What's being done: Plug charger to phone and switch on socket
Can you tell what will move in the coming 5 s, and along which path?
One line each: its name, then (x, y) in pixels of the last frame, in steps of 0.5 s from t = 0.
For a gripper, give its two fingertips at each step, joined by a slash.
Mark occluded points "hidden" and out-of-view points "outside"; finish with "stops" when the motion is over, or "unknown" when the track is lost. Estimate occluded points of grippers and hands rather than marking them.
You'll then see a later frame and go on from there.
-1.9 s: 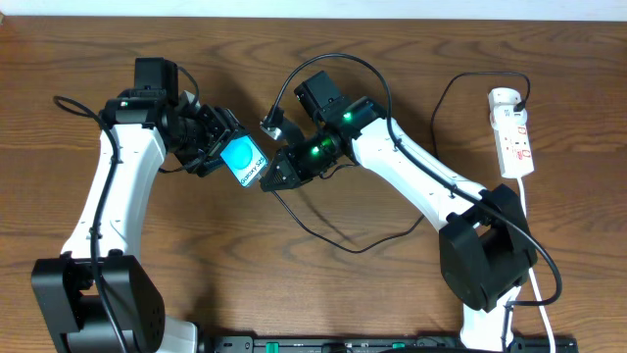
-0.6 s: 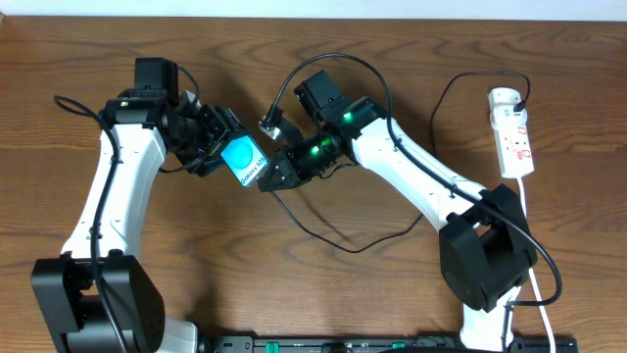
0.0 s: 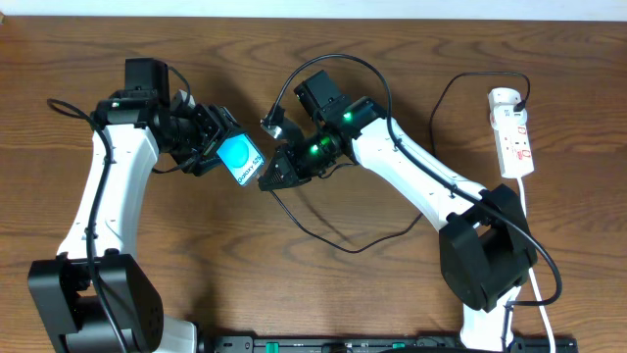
robot's right gripper: (263, 187)/(263, 187) (261, 186)/(261, 186) (261, 186)/(261, 186) (261, 186)/(261, 186) (260, 185)/(260, 185) (259, 182)/(259, 182) (258, 180)/(258, 180) (256, 178)/(256, 178) stops

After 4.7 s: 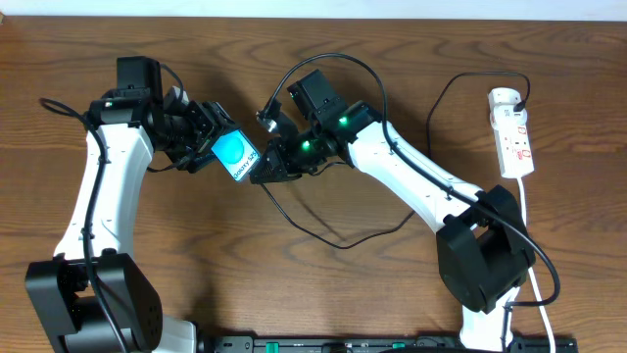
blue-screen Galaxy phone: (227, 146) (228, 147) (228, 147) (230, 149) (226, 154) (218, 163) (215, 177) (222, 181) (231, 181) (235, 183) (236, 184)
robot's left gripper: (218, 153)/(237, 130) (218, 153)/(237, 130) (217, 152)/(236, 129) (223, 156)/(242, 133) (216, 158)/(236, 136) (203, 166)/(226, 144) (201, 186)/(224, 165) (207, 189)/(230, 170) (222, 185)/(246, 169) (224, 191)/(248, 176) (224, 191)/(248, 175)
robot's right gripper: (254, 177)/(254, 177) (254, 177)/(254, 177) (252, 174)/(252, 174) (249, 167)/(260, 167) (241, 167)/(271, 165) (269, 159)/(302, 159) (287, 156)/(323, 156) (298, 155)/(340, 154) (308, 153)/(350, 154) stops

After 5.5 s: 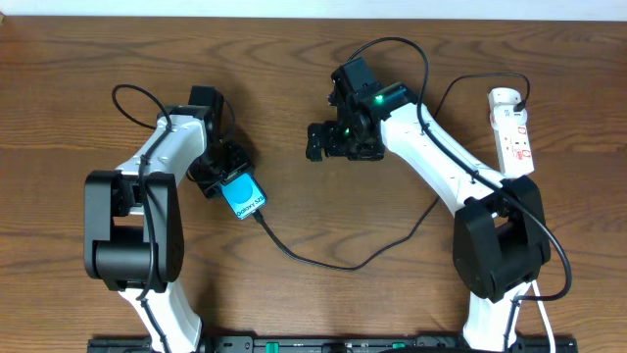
robot's left gripper: (224, 191)/(248, 175) (224, 191)/(248, 175) (222, 191)/(246, 175) (218, 193)/(241, 176) (213, 196)/(245, 173) (212, 197)/(246, 173) (203, 175)/(239, 147) (190, 163)/(228, 133) (175, 155)/(221, 132) stops
robot's right gripper: (309, 154)/(352, 155) (310, 155)/(353, 156) (310, 155)/(353, 156) (310, 156)/(353, 156) (311, 156)/(352, 156) (311, 156)/(353, 157) (334, 148)/(377, 154) (411, 114)/(460, 132) (508, 114)/(554, 147) (552, 128)/(597, 165) (569, 119)/(606, 153)

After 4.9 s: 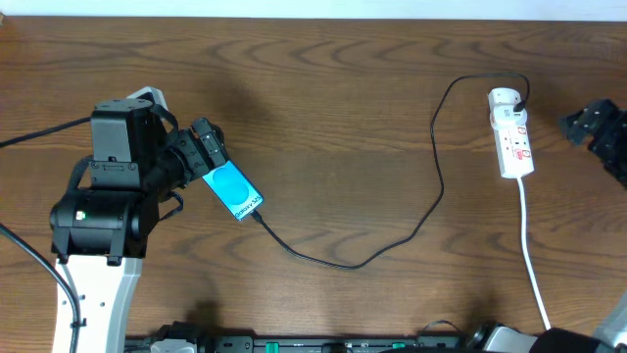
robot's right gripper: (564, 120)/(604, 155) (572, 116)/(591, 147) (560, 107)/(579, 133) (544, 102)/(572, 126) (531, 107)/(559, 129) (513, 101)/(544, 116) (515, 101)/(547, 116) (504, 112)/(532, 128) (504, 109)/(531, 128) (491, 106)/(520, 124) (492, 105)/(520, 124)

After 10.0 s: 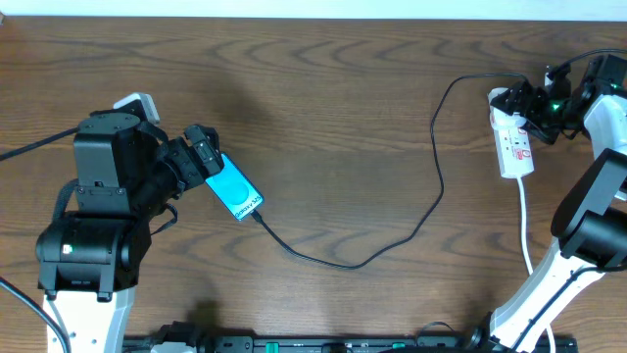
robot's right gripper: (493, 104)/(520, 126) (495, 108)/(523, 131) (494, 107)/(523, 129) (494, 107)/(522, 129) (494, 108)/(522, 130) (492, 105)/(520, 127) (492, 105)/(520, 127) (490, 107)/(518, 129) (500, 106)/(527, 131) (536, 91)/(565, 119) (557, 82)/(606, 108)

